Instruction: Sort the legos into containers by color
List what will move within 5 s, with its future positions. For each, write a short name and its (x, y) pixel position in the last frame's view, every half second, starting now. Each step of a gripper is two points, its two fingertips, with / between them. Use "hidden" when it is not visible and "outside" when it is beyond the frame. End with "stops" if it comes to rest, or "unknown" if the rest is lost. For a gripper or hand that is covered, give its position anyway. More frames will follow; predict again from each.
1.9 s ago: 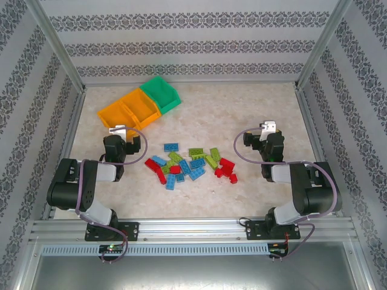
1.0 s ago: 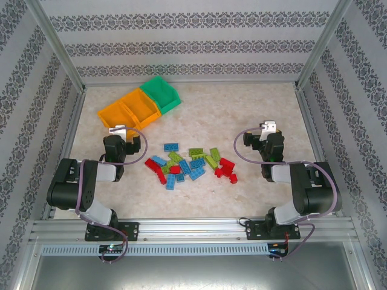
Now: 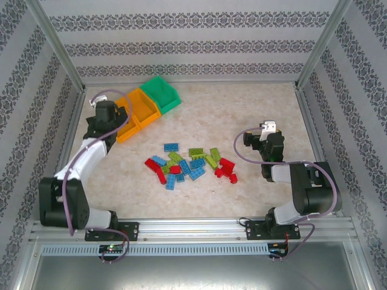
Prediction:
orange bin: (119, 120) (119, 120) (120, 121) (125, 122) (149, 124) (158, 121) (161, 122) stops
orange bin: (141, 108) (141, 108) (142, 109) (147, 111) (175, 119) (184, 118) (188, 120) stops
green bin: (161, 95) (161, 95) (163, 96) (169, 100) (200, 113) (211, 115) (215, 119) (218, 121) stops
robot's left gripper: (97, 119)/(118, 112) (98, 134)/(114, 125) (108, 133)/(115, 128) (113, 132)/(115, 131) (140, 130)/(142, 130) (147, 125)/(149, 125) (149, 127)/(156, 127) (139, 126)/(155, 126) (140, 131)/(155, 131) stops
robot's right gripper: (249, 130)/(270, 130) (249, 130)/(270, 130) (247, 123)/(269, 122) (233, 122)/(250, 121) (211, 141)/(227, 138) (195, 154)/(209, 148) (182, 170)/(194, 163) (188, 174)/(201, 168) (189, 181)/(207, 172) (191, 182)/(207, 172) (191, 179)/(203, 170)

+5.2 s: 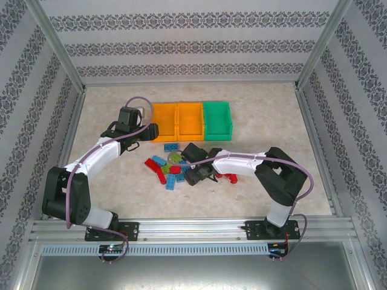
robot's left gripper: (139, 130)/(155, 130) (141, 131)/(157, 131) (150, 137)/(166, 139) (160, 146)/(177, 148) (162, 149)/(179, 150) (161, 149)/(177, 150) (162, 149)/(178, 149) (165, 149)/(177, 149) (164, 151)/(177, 152) (166, 147)/(179, 148) (170, 148)/(177, 149)
robot's right gripper: (192, 178)/(202, 171) (201, 151)/(213, 147) (211, 124)/(224, 125) (213, 127)/(226, 128) (211, 125)/(227, 127) (208, 129)/(225, 131) (209, 132)/(226, 135) (212, 137)/(229, 140) (213, 138)/(230, 141) stops

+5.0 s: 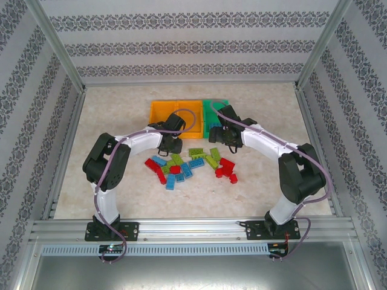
blue lego brick: hidden hidden hidden hidden hidden (203, 125) hidden (214, 123) hidden (214, 123) (214, 123)
robot's left gripper: (170, 148)/(177, 149) (171, 147)/(177, 148) (170, 148)/(176, 149) (170, 146)/(176, 147) (178, 146)/(184, 147) (206, 128)/(211, 129) (213, 122)/(218, 123) (210, 119)/(225, 119) (203, 120)/(221, 121) (182, 123)/(201, 126) (173, 124)/(193, 127)
robot's right gripper: (215, 138)/(232, 141) (221, 138)/(239, 143) (225, 139)/(243, 144) (226, 140)/(244, 145) (229, 139)/(247, 145) (230, 144)/(248, 149) (231, 146)/(249, 152) (225, 150)/(244, 153) (206, 160)/(224, 154) (189, 180)/(204, 171) (183, 178)/(196, 170)

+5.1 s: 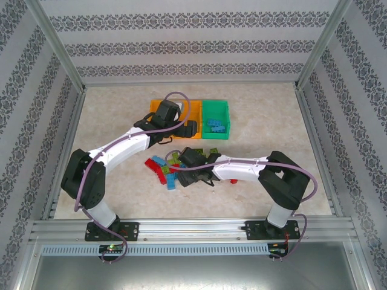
blue lego brick: (186, 170) (186, 169) (186, 169) (198, 157) (210, 138) hidden hidden hidden hidden (211, 123) hidden
robot's left gripper: (173, 125)/(193, 127) (172, 125)/(192, 128) (171, 127)/(191, 130) (169, 126)/(190, 128) (163, 128)/(184, 130) (159, 131)/(180, 132) (151, 145)/(172, 148) (147, 155)/(168, 157) stops
robot's right gripper: (184, 178)/(196, 171) (187, 178)/(197, 172) (188, 177)/(194, 173) (195, 172)/(200, 169) (209, 143)/(215, 143) (213, 128)/(219, 129) (208, 121)/(221, 125) (208, 124)/(221, 129) (206, 141)/(219, 141) (208, 161)/(218, 157) (208, 169)/(214, 166)

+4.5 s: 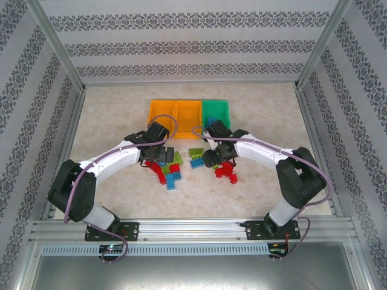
lime green lego brick: (211, 161) hidden hidden (193, 125) (190, 126) hidden hidden hidden hidden hidden (194, 126)
red lego brick: (161, 176) (161, 176) (161, 176) (161, 176) (161, 176) (161, 176) (161, 176) (160, 177) (158, 178) (157, 178) (159, 164)
robot's left gripper: (147, 154)/(168, 156) (147, 154)/(168, 156) (147, 153)/(168, 155) (147, 152)/(168, 153) (142, 158)/(163, 159) (143, 169)/(164, 168) (147, 180)/(165, 176) (150, 181)/(164, 177) (150, 182)/(162, 179) (154, 180)/(159, 179) (157, 167)/(161, 166)
robot's right gripper: (208, 162)/(218, 158) (209, 169)/(214, 166) (208, 161)/(211, 160) (190, 127)/(193, 127) (185, 127)/(192, 128) (183, 126)/(193, 128) (185, 125)/(195, 128) (186, 126)/(196, 128) (188, 126)/(198, 129) stops

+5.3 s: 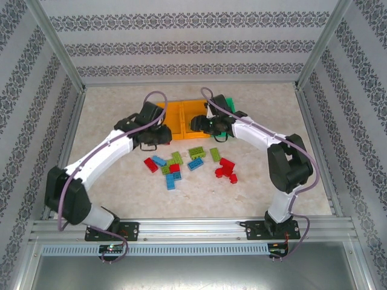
lime green lego brick: (198, 155) (198, 155) hidden hidden hidden hidden hidden hidden (197, 124) stops
red lego brick: (165, 138) (169, 120) (173, 126) stops
robot's left gripper: (163, 138)/(168, 137) (168, 120)/(172, 120) (168, 119)/(177, 118) (163, 121)/(177, 119) (161, 121)/(176, 119) (158, 124)/(172, 122) (152, 132)/(169, 130) (149, 145)/(167, 146) (150, 150)/(167, 156) (151, 155)/(167, 161) (151, 156)/(166, 162)
robot's right gripper: (193, 127)/(204, 129) (192, 150)/(207, 148) (192, 156)/(209, 153) (191, 158)/(207, 155) (193, 158)/(206, 155) (193, 151)/(206, 149) (194, 125)/(206, 126) (189, 122)/(202, 125) stops

